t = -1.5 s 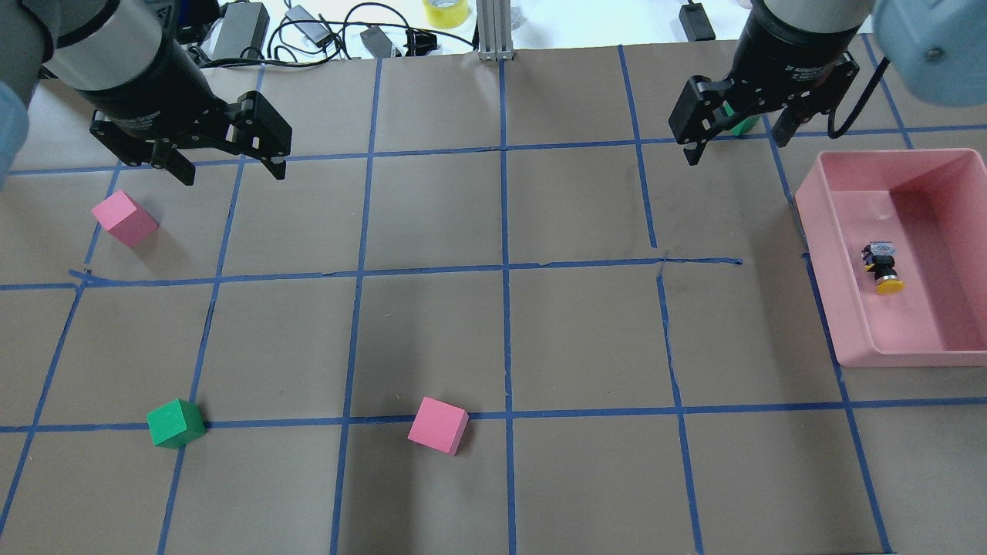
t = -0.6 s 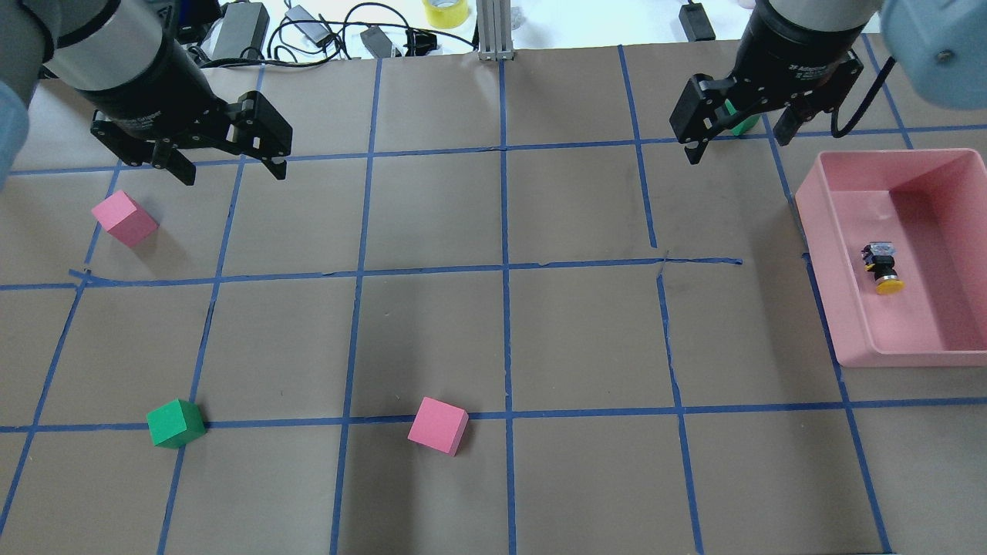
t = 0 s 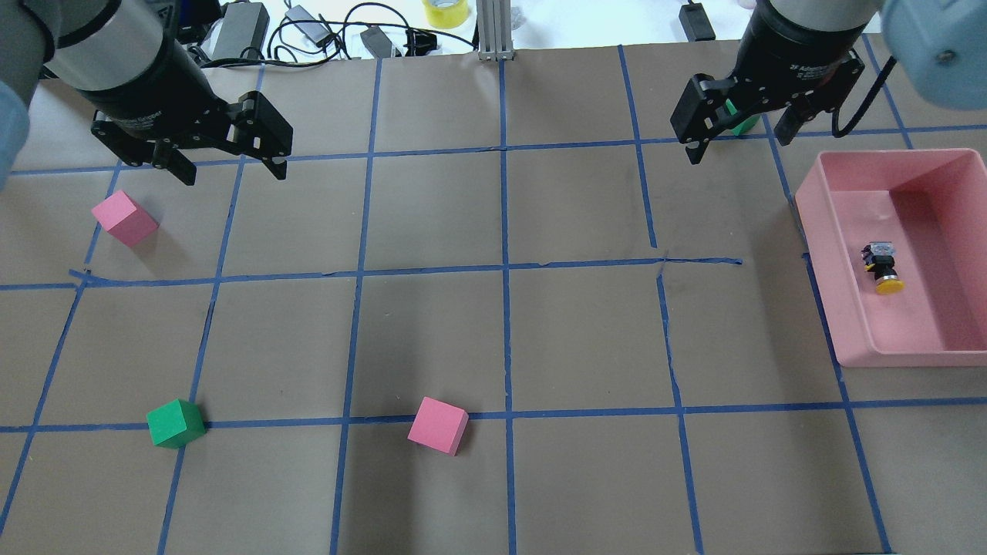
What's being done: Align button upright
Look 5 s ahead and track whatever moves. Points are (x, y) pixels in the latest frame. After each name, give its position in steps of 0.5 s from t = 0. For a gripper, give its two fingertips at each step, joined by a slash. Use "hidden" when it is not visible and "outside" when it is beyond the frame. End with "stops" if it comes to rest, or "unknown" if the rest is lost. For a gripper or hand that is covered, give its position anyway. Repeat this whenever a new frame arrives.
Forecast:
robot's right gripper: (694, 157)/(776, 139) (694, 157)/(776, 140) (695, 158)/(777, 141) (718, 156)/(799, 140) (802, 143)/(882, 133) (844, 147)/(920, 140) (859, 179)/(927, 172) (884, 211)/(951, 208) (883, 242)/(946, 244) (872, 260)/(932, 262) (867, 273)/(926, 275)

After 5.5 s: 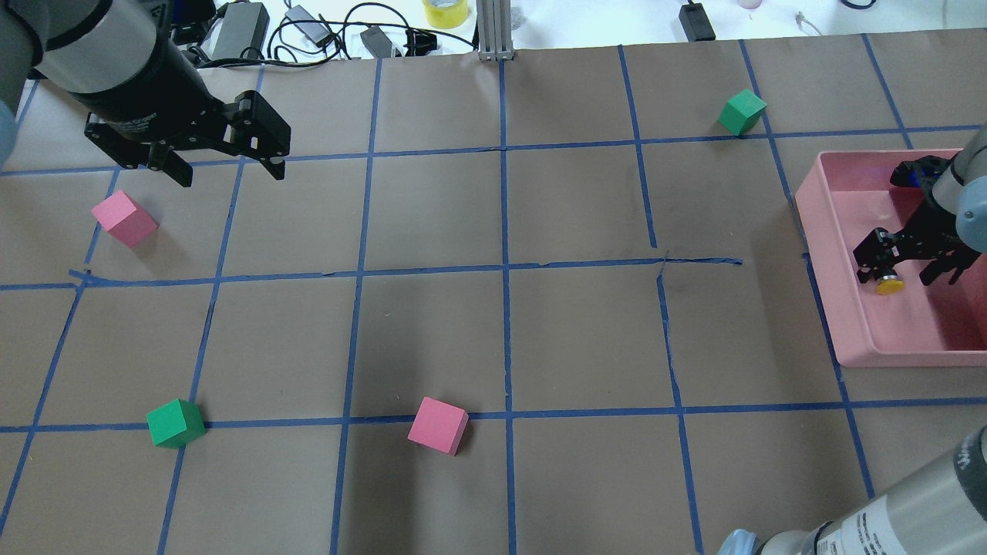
black push button with yellow cap: (882, 267) (885, 268) (893, 263) (917, 235) (826, 199) (731, 162) (631, 154) (532, 181) (507, 198) (498, 202) (486, 213)
robot's right gripper: (865, 277)/(924, 279) (876, 280)/(908, 281) (890, 271)/(911, 272) (908, 247)/(931, 248) (903, 179)/(928, 179) (771, 148)/(797, 149) (599, 163)/(622, 165) (525, 192)/(545, 192) (500, 209)/(519, 205) (492, 213)/(510, 209) (480, 223)/(498, 219)

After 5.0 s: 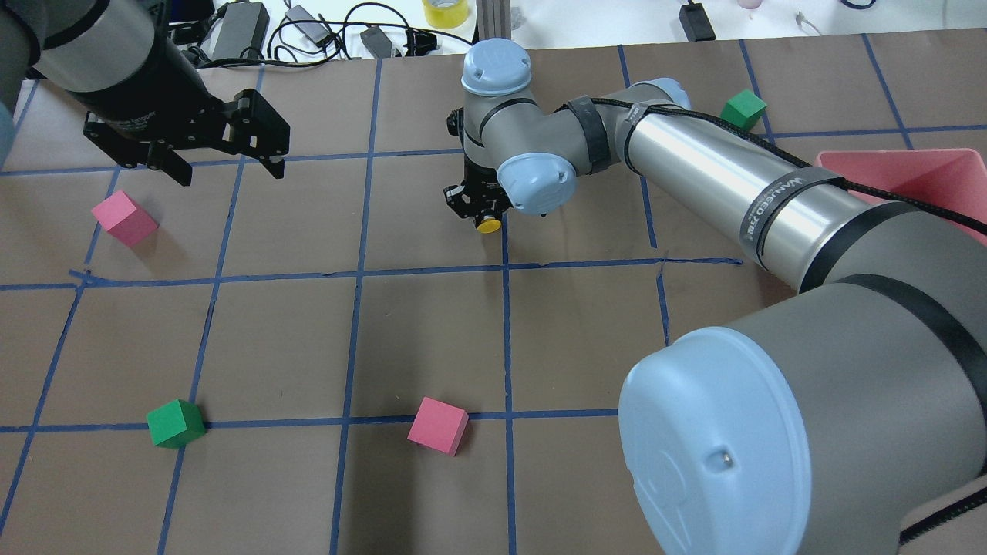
robot's left gripper: (193, 179)/(278, 171) (191, 173)/(277, 165) (194, 168)/(279, 160) (242, 175)/(319, 165) (324, 184)/(393, 175) (392, 211)/(453, 206) (442, 238)/(497, 234) (462, 240)/(513, 236) (457, 239)/(507, 228) (461, 235)/(507, 222) (466, 232)/(510, 222)
robot's right gripper: (480, 223)/(498, 219) (481, 228)/(501, 224) (471, 222)/(519, 212) (524, 177)/(584, 170) (626, 141)/(694, 140) (687, 143)/(763, 136) (693, 153)/(768, 144) (697, 150)/(774, 140) (699, 143)/(778, 133) stops

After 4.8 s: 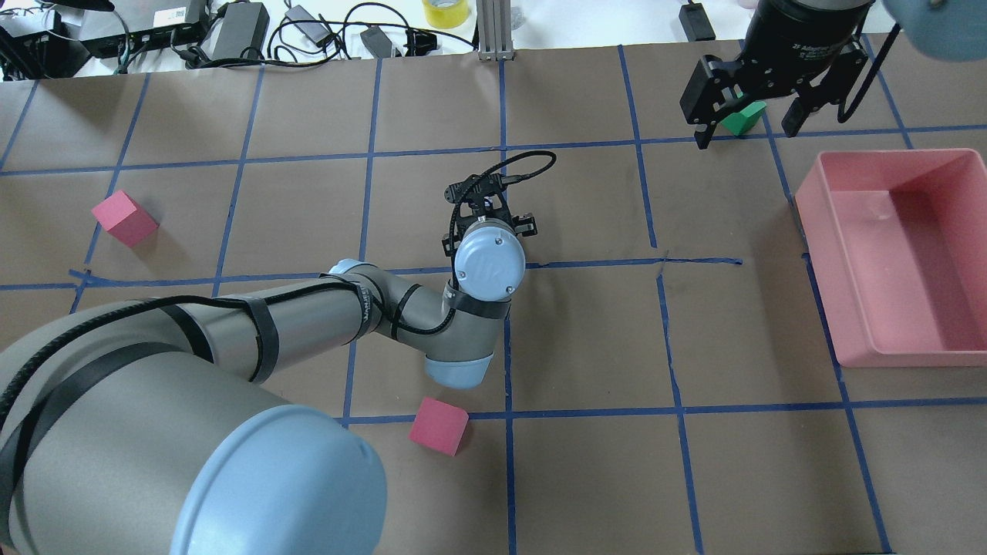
black push button with yellow cap: hidden hidden hidden hidden hidden (498, 204) (505, 228) (505, 233) (513, 239) stops
robot's left gripper: (465, 232)/(511, 220) (471, 231)/(504, 225) (477, 219)/(500, 215) (477, 206)/(501, 202) (482, 202)/(507, 198) (486, 212)/(512, 207) (494, 236)/(520, 229) (497, 244)/(520, 230) (508, 250)/(525, 232) (504, 255)/(520, 237) (506, 260)/(523, 242)

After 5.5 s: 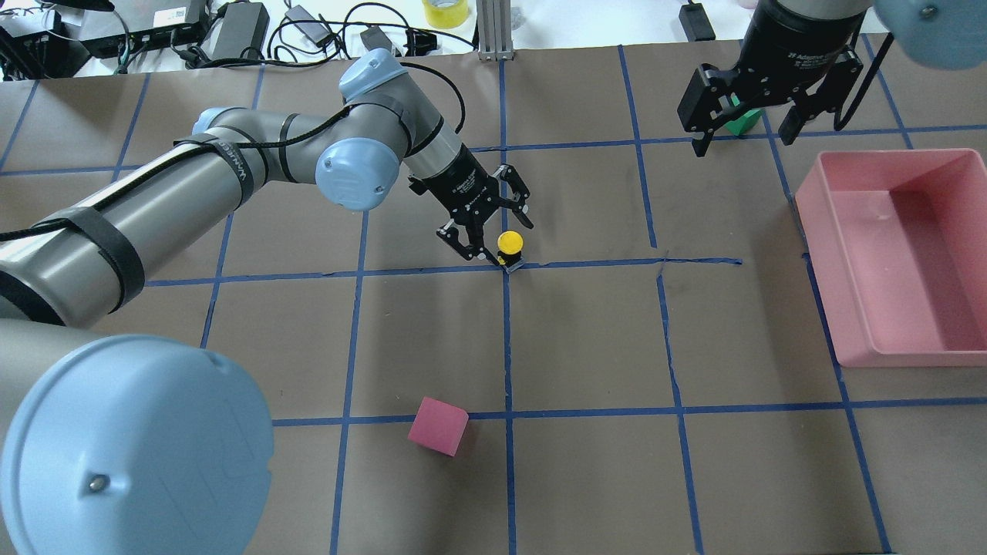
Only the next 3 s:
robot's left gripper: (498, 261)/(527, 229) (467, 231)/(510, 188) (394, 210)/(459, 183) (313, 198)/(393, 191) (276, 180)/(361, 188) (251, 170)/(335, 179) (223, 161)/(309, 172)

